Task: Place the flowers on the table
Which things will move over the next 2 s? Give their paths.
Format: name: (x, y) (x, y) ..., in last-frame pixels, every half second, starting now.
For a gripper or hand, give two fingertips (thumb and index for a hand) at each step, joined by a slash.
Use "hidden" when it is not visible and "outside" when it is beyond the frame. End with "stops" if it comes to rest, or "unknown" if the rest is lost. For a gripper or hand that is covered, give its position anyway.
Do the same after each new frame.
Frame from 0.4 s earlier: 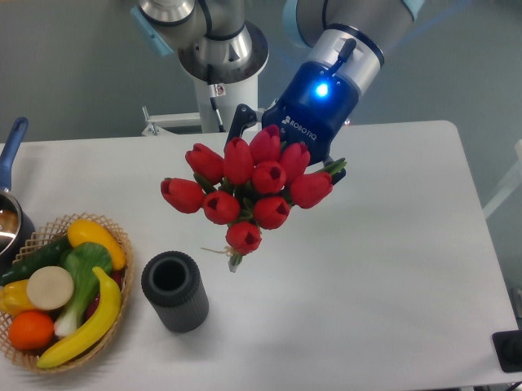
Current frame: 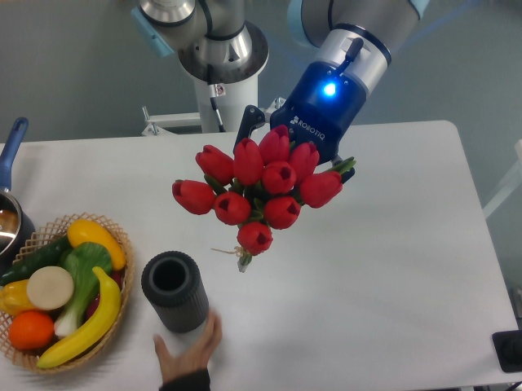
red tulip bouquet: (259, 192) (283, 200) (316, 209) (324, 237) (323, 277)
dark gray ribbed vase: (175, 292) (169, 265) stops
human hand: (157, 336)/(213, 311) (152, 292)/(201, 266) outside outside outside
gripper: (273, 225)/(235, 201) (299, 229)/(259, 211) (347, 223)/(307, 216) (356, 242)/(321, 236) (363, 250)/(335, 241)

